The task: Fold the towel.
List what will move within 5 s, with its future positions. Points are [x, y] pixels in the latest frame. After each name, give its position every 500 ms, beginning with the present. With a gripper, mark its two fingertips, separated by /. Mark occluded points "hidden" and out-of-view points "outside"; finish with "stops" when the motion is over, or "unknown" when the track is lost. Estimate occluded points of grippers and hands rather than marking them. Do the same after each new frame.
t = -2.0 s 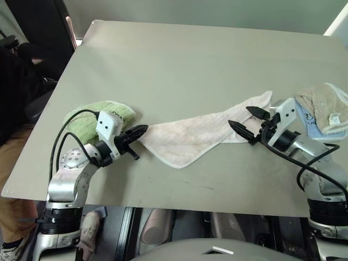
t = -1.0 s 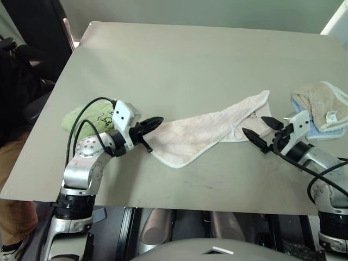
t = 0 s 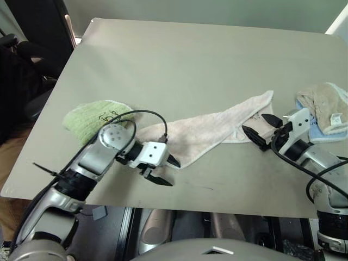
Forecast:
pink towel: [206, 133] [206, 133] [206, 133] [207, 131] [212, 127] [215, 125] [215, 125] [214, 109] [212, 70] [212, 97] [215, 134]
left gripper: [181, 166]/[173, 185] [183, 161]/[175, 182] [185, 155]/[176, 178] [181, 155]/[179, 163] [169, 147]/[169, 151] [157, 141]/[159, 145] [159, 143]/[160, 147] [152, 110]/[154, 114] [135, 29]/[138, 32] [132, 84]/[134, 88] [140, 133]/[142, 137]
right gripper: [242, 126]/[262, 114] [242, 125]/[262, 114] [241, 125]/[262, 113] [243, 123]/[264, 110] [252, 117]/[271, 100] [264, 115]/[276, 90] [270, 112]/[274, 94] [281, 94]/[281, 87] [308, 52]/[310, 48] [312, 107]/[313, 103] [297, 160]/[302, 156]

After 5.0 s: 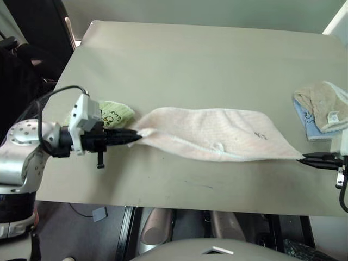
pink towel: [215, 134] [212, 134] [210, 124] [211, 124] [211, 123] [211, 123] [211, 123] [223, 124] [235, 122] [208, 125] [209, 125]
left gripper: [140, 133]/[142, 137] [142, 133]/[144, 136] [143, 106]/[148, 110] [135, 86]/[149, 100] [146, 87]/[159, 106] [167, 103]/[175, 127] [170, 106]/[178, 130] [173, 108]/[180, 132] [176, 109]/[182, 133] [179, 109]/[186, 133] [174, 111]/[183, 131]
right gripper: [297, 160]/[302, 156] [294, 140]/[297, 135] [279, 113]/[285, 107] [293, 117]/[308, 97] [289, 127]/[302, 112] [265, 139]/[263, 135] [272, 137]/[269, 126] [287, 135]/[284, 129] [301, 116]/[297, 109] [228, 123]/[234, 120] [230, 126]/[241, 115]

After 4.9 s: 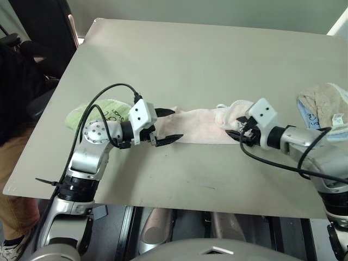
pink towel: [209, 125] [209, 125] [209, 125] [209, 125] [209, 125] [209, 125] [210, 126] [224, 119] [231, 124] stops
green towel: [98, 121] [98, 121] [99, 123] [99, 123] [99, 123] [102, 122] [101, 122] [103, 117] [103, 120] stops
left gripper: [176, 112]/[184, 135] [165, 106]/[180, 117] [159, 136]/[175, 138] [161, 137]/[171, 139] [163, 139]/[168, 139] [169, 134]/[174, 130] [169, 131]/[173, 128] [209, 111]/[211, 112] [236, 121]/[242, 129] [233, 111]/[250, 125] [211, 105]/[217, 110]
right gripper: [225, 131]/[236, 119] [250, 106]/[259, 101] [236, 121]/[238, 120] [235, 111]/[237, 109] [235, 101]/[237, 99] [236, 101]/[237, 99] [239, 102]/[241, 100] [259, 108]/[261, 106] [274, 113]/[275, 112] [270, 109]/[272, 107] [247, 105]/[248, 103]

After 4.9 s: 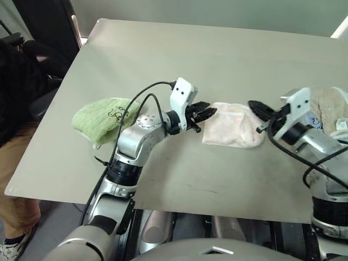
pink towel: [233, 125] [232, 125] [232, 126] [234, 127] [237, 126] [239, 126] [194, 55] [119, 70] [81, 102] [81, 105] [80, 105]
left gripper: [210, 104]/[217, 109] [215, 110]/[219, 113] [215, 104]/[217, 105] [217, 122]/[221, 121] [221, 128]/[225, 126] [223, 129]/[226, 127] [191, 55]/[194, 53] [119, 69]/[121, 67] [83, 107]/[86, 103] [109, 117]/[118, 115] [143, 109]/[160, 116]
right gripper: [248, 102]/[250, 101] [241, 117]/[242, 115] [245, 117]/[246, 116] [257, 111]/[258, 109] [262, 112]/[263, 110] [264, 115]/[266, 113] [267, 112]/[269, 110] [266, 107]/[268, 105] [259, 103]/[260, 102] [251, 105]/[253, 104] [244, 107]/[245, 105]

